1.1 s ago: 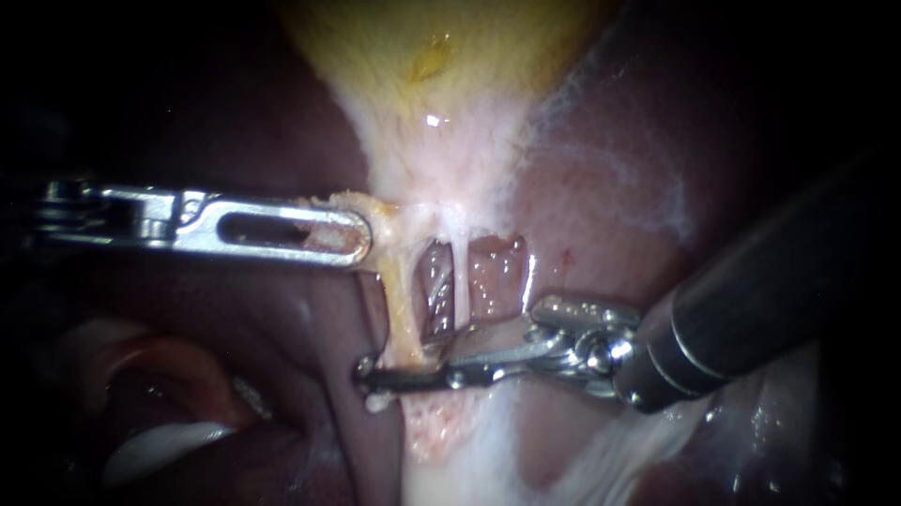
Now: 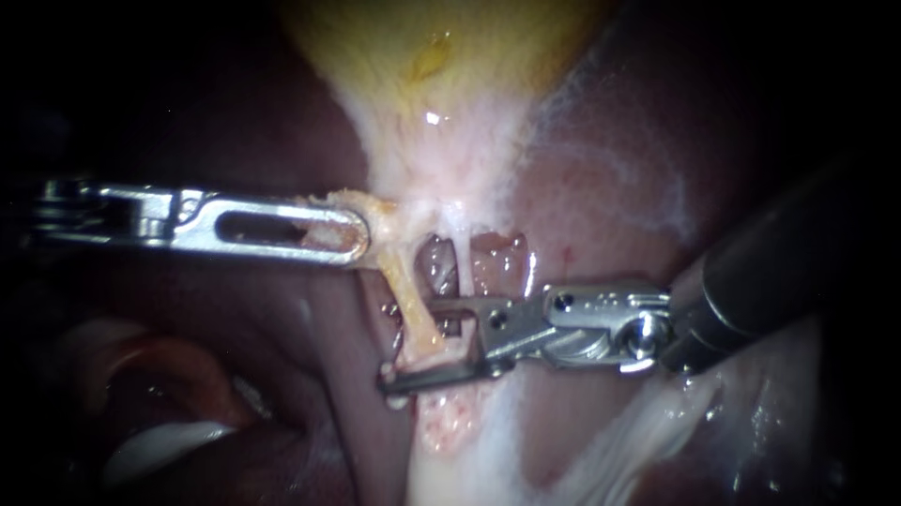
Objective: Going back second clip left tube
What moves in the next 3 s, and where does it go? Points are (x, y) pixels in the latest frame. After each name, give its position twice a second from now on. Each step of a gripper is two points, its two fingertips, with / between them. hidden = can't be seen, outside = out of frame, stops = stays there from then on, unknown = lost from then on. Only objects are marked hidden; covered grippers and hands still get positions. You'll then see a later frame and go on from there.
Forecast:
white surgical clip: (427, 371) (409, 364) (405, 361) (404, 362) (409, 364) (416, 365) (418, 364)
yellowish tissue tube: (411, 301) (401, 301) (398, 301) (398, 301) (407, 301) (425, 300) (432, 299)
left gripper: (369, 236)/(362, 243) (366, 236)/(359, 243) (366, 236)/(359, 243) (366, 236)/(359, 243) (382, 233)/(375, 240) (414, 227)/(407, 234) (428, 225)/(421, 232)
right gripper: (387, 309)/(381, 385) (418, 327)/(400, 405) (428, 306)/(421, 391) (521, 247)/(522, 335) (552, 229)/(552, 318) stops

